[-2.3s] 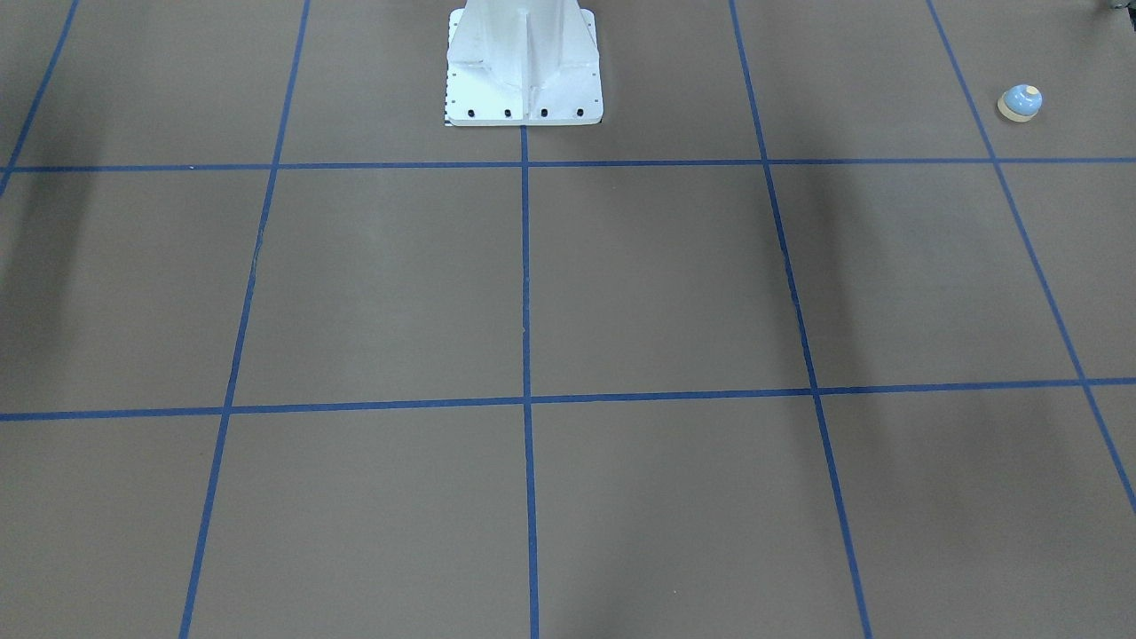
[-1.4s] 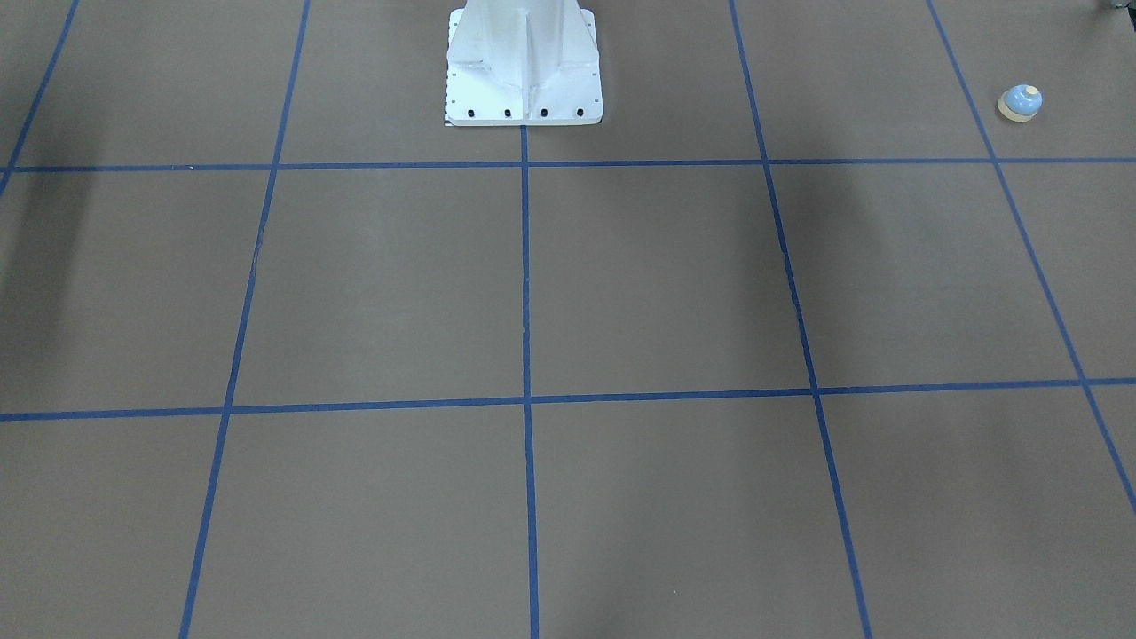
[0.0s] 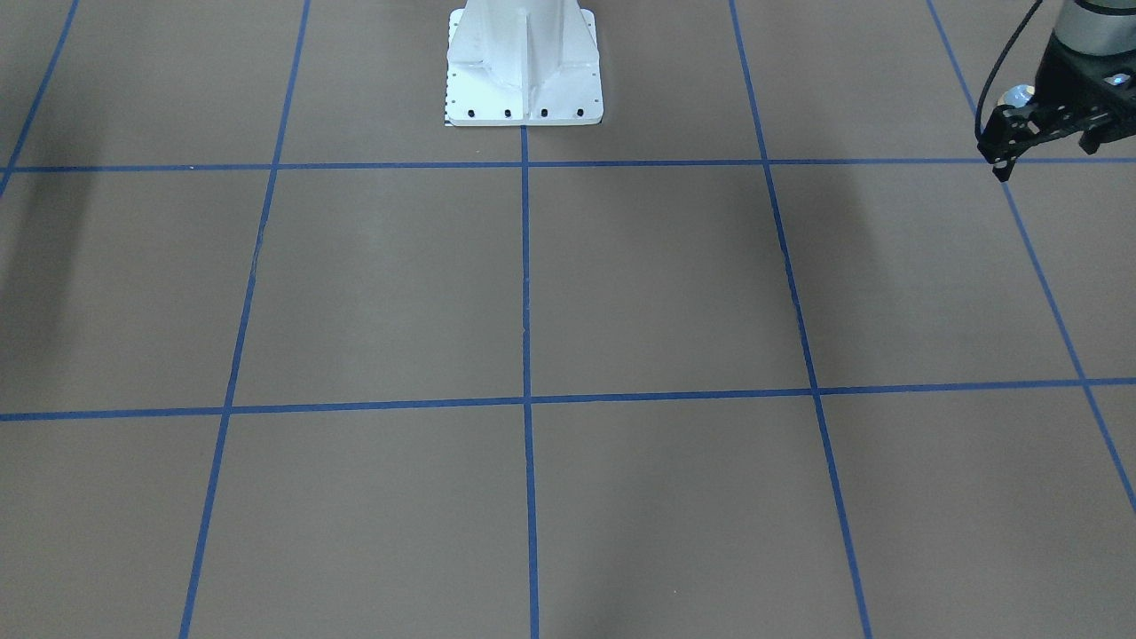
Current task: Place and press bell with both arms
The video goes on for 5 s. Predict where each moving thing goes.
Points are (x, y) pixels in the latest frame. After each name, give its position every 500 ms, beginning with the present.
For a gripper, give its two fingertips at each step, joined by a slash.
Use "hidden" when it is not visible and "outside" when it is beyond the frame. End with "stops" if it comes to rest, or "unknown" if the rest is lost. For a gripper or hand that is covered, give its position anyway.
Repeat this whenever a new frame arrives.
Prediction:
robot's left gripper: (1083, 153)/(1004, 177) (1014, 125)/(958, 173) (1004, 95)/(977, 151) (1005, 58)/(998, 112) (993, 60)/(999, 107) (996, 74)/(1003, 117) (1000, 86)/(1009, 125) (1000, 84)/(1010, 123) (1006, 82)/(1016, 121) (1014, 84)/(1023, 122) (1022, 84)/(1030, 122)

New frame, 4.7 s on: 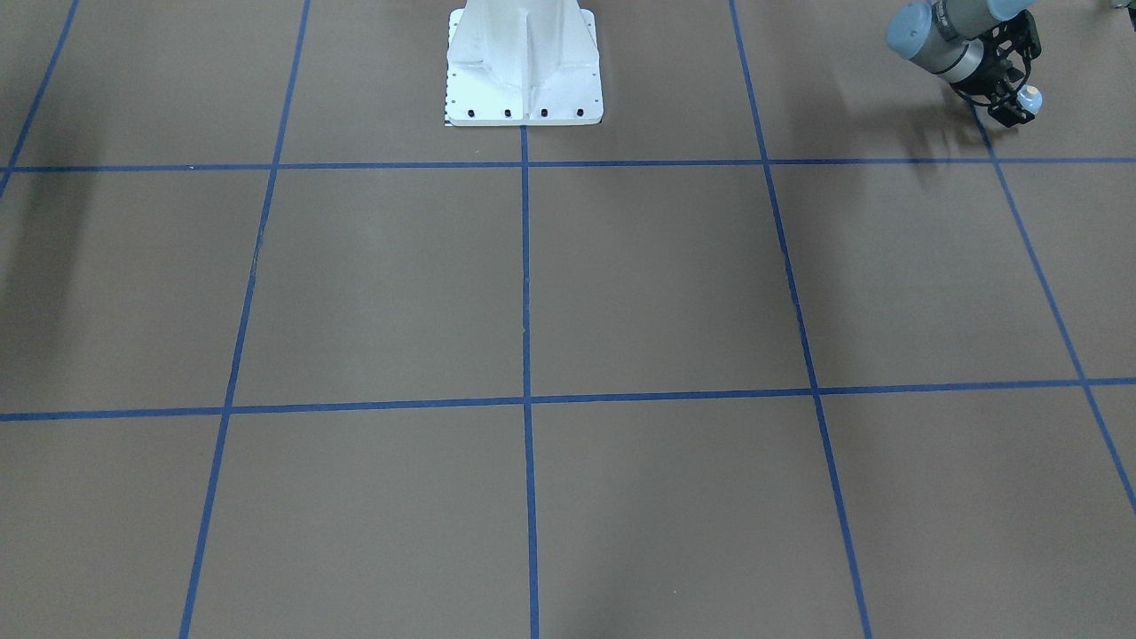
light blue bell: (1019, 103) (1021, 100) (1023, 98) (1043, 86) (1107, 54) (1106, 44) (1099, 40) (1068, 131) (1026, 217) (919, 267) (812, 318)
robot's left gripper: (1019, 85)/(1028, 123) (1022, 83)/(1029, 122) (1017, 84)/(1022, 119) (1035, 85)/(1040, 112) (1104, 47)/(1107, 80) (1118, 10)/(1112, 49) (1098, 32)/(1085, 71) (1064, 133)/(1044, 169) (1034, 231)/(1002, 263) (955, 299)/(910, 323) (824, 341)/(773, 346)

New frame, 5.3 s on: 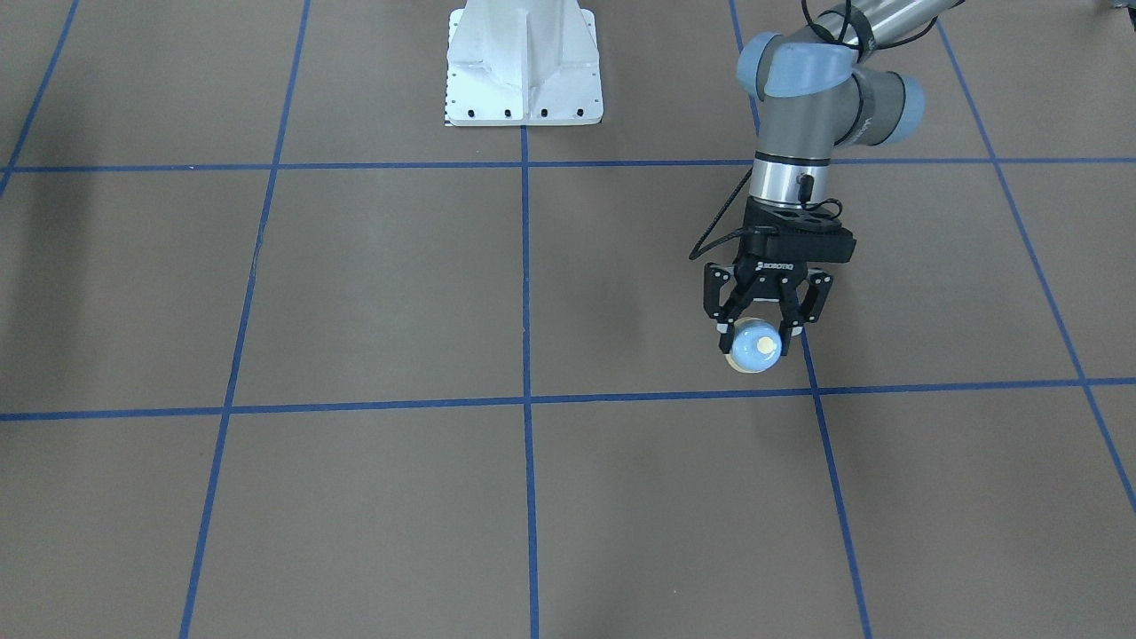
light blue bell: (753, 346) (653, 358) (594, 366) (536, 375) (533, 378) (529, 379) stops
robot's left gripper: (754, 358)/(704, 353) (640, 360)/(593, 349) (580, 382)/(535, 371) (557, 387)/(512, 375) (552, 390)/(507, 379) (547, 390)/(503, 379) (546, 382)/(484, 365) (544, 396)/(479, 375) (598, 443)/(529, 422) (721, 482)/(651, 466) (852, 484)/(782, 470)
robot's right gripper: outside outside outside outside outside outside outside (12, 304)/outside (141, 335)/(141, 335) (292, 350)/(292, 350) (415, 355)/(415, 355)

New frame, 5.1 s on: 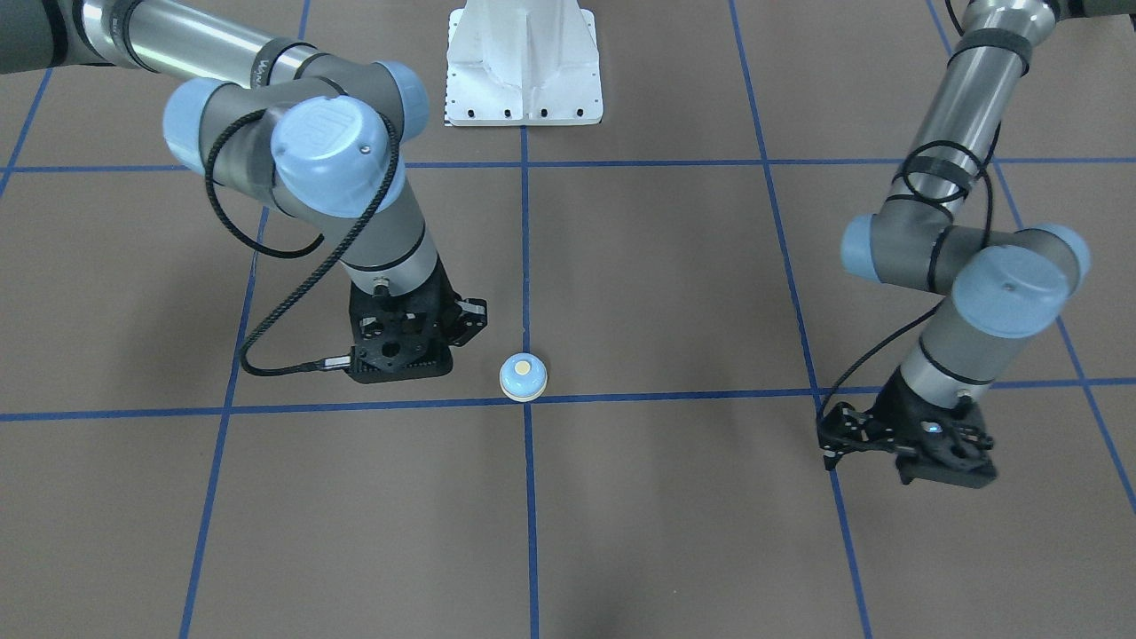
robot's left gripper: (894, 479)/(824, 466) (1050, 463)/(977, 448) (1133, 419)/(1052, 404) outside/(1079, 381) outside/(1080, 379) outside/(1081, 378) outside/(1081, 378) outside/(1120, 371) outside outside outside
robot's right gripper: (445, 359)/(445, 359) (502, 364)/(502, 364) (514, 373)/(514, 373) (528, 376)/(528, 376) (524, 378)/(524, 378) (520, 380)/(520, 380) (523, 382)/(523, 382) (522, 376)/(517, 376) (461, 370)/(393, 378) (273, 389)/(191, 405) (64, 383)/outside

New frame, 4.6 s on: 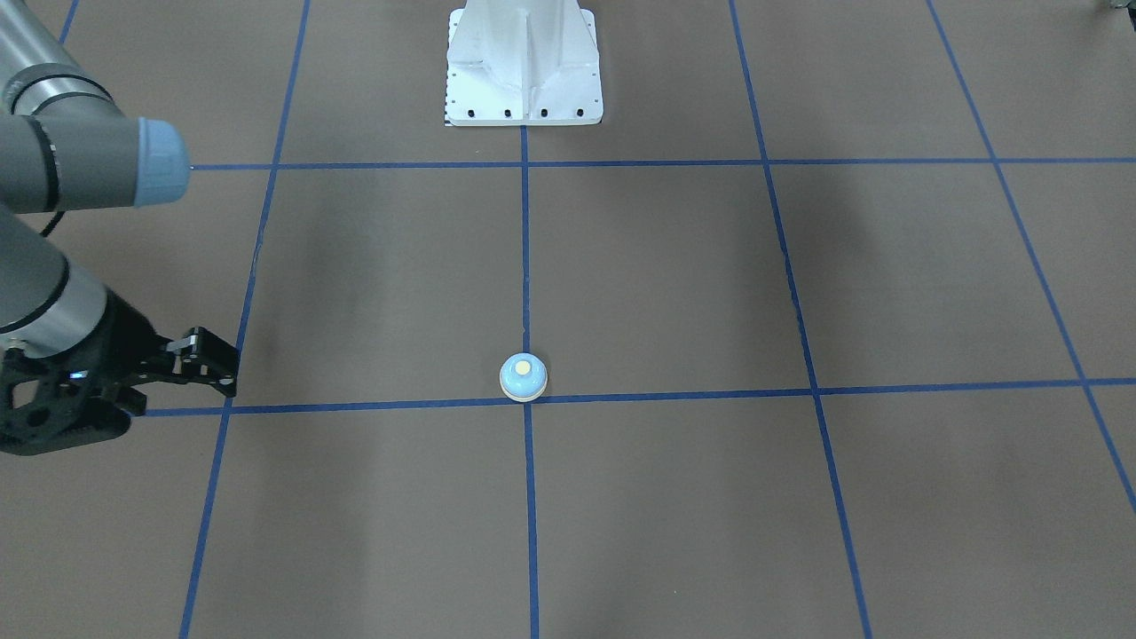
robot's right gripper: (234, 391)/(151, 408) (22, 377)/outside outside outside outside stops

